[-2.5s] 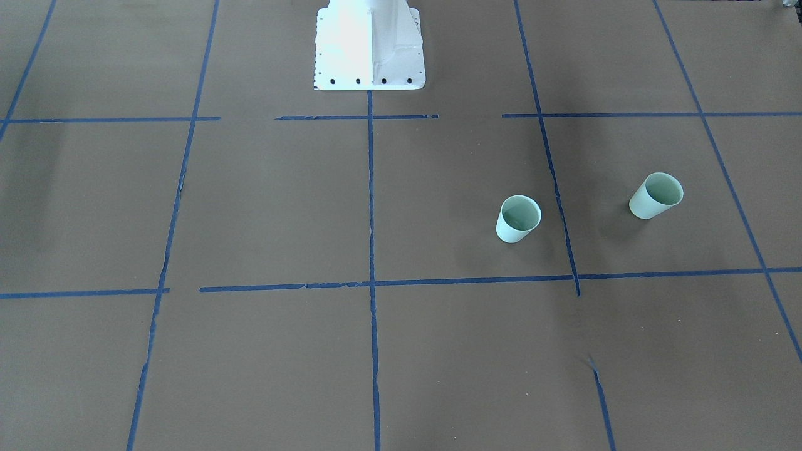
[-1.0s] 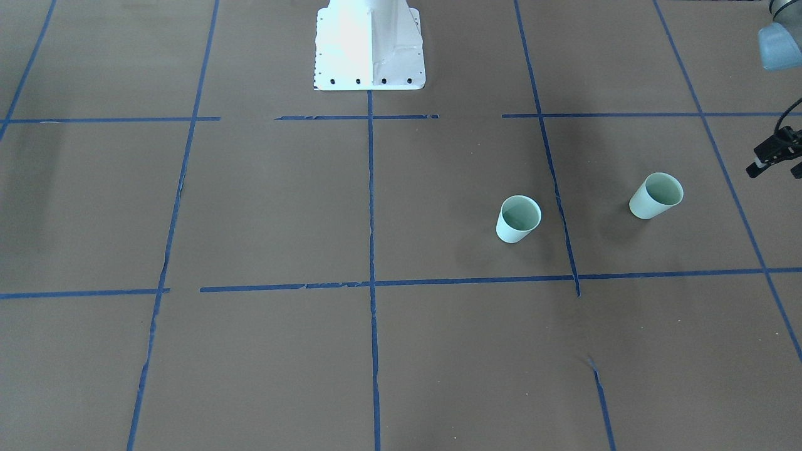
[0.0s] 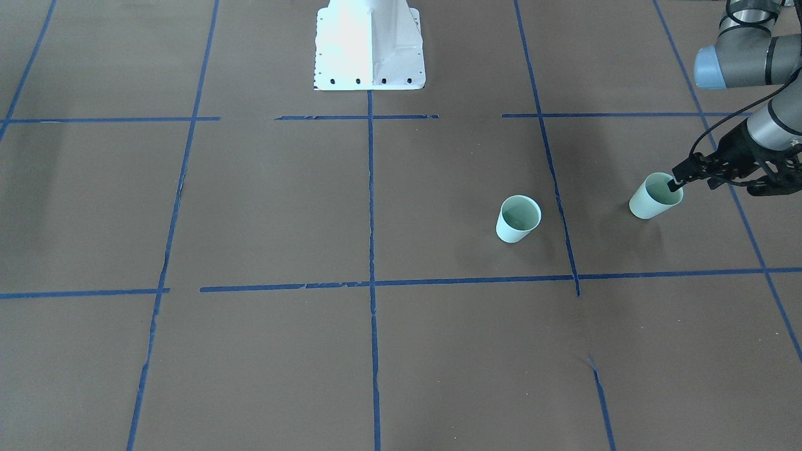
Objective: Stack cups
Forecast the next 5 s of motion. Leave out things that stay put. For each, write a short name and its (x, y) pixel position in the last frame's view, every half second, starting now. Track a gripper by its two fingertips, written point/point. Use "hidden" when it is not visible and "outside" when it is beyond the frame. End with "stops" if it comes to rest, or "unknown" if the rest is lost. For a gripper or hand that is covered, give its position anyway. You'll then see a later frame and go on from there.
mint green cup: (655, 195) (655, 195) (652, 195) (621, 194) (589, 192) (558, 193) (535, 195) (534, 196) (534, 198) (527, 207) (520, 215)
robot's left gripper: (707, 188)/(670, 189) (694, 191)/(660, 192) (675, 193)/(665, 193) (660, 180)/(659, 180) (619, 182)/(618, 183) (564, 188)/(563, 189) (546, 188)/(545, 188) (546, 188)/(544, 189) (546, 191)/(545, 192) (550, 189)/(539, 195) (585, 183)/(550, 197)

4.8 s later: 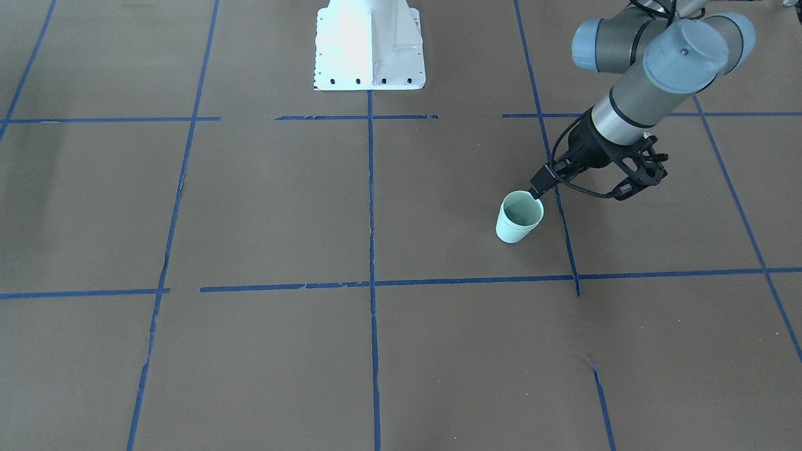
robot's left gripper: (560, 183)/(534, 195) (668, 192)/(628, 201) outside outside outside outside outside outside outside stops

